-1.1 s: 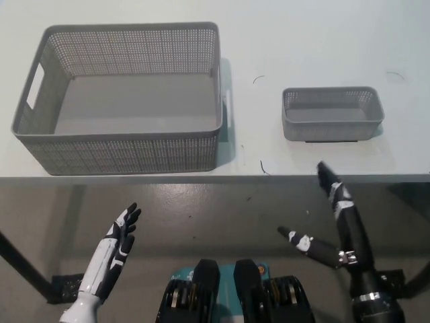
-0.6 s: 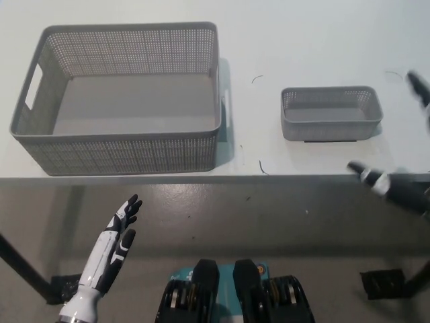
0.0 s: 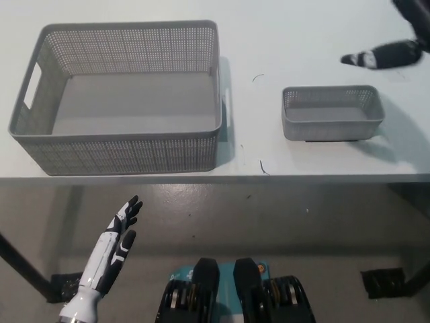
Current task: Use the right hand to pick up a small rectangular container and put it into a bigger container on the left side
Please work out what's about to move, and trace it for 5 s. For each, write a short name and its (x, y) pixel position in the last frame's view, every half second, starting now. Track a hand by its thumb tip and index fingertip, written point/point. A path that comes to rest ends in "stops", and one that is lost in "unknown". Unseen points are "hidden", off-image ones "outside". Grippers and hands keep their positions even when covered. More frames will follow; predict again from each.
small grey rectangular basket: (333, 113) (333, 113) (333, 113) (333, 113) (333, 114) (333, 117) (330, 115) (324, 103) (322, 1) hidden (90, 8)
left hand: (133, 231)/(136, 196) (133, 232)/(137, 197) (133, 230)/(137, 194) (132, 227)/(137, 189) (133, 227)/(138, 189) (133, 227)/(138, 190) (134, 227)/(138, 190) (134, 227)/(139, 190) (134, 227)/(139, 190) (136, 228)/(141, 191) (142, 230)/(147, 193)
right hand: (342, 60)/(370, 0) (329, 85)/(301, 22) (344, 87)/(316, 39) (346, 87)/(317, 42) (343, 118)/(318, 76) (333, 137)/(316, 93) (323, 138)/(316, 91) (308, 122)/(318, 75) (299, 11)/(310, 0) outside (76, 26)/(91, 0)

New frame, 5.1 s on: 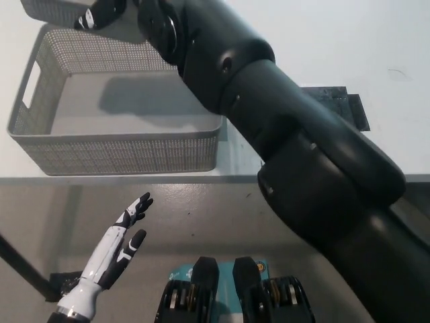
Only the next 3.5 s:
small grey rectangular basket: (90, 8) (133, 71) (140, 103) (139, 108) stops
left hand: (143, 231)/(148, 193) (152, 224)/(156, 186) (155, 220)/(160, 182) (156, 220)/(160, 183) (157, 221)/(161, 186) (159, 227)/(162, 192) (158, 235)/(162, 201) (158, 239)/(161, 205)
right hand: (76, 26)/(91, 0) (113, 71)/(109, 9) (113, 63)/(103, 2) (166, 48)/(171, 0) (235, 34)/(259, 0) (254, 227)/(262, 143) (260, 286)/(279, 203) (271, 267)/(305, 196)

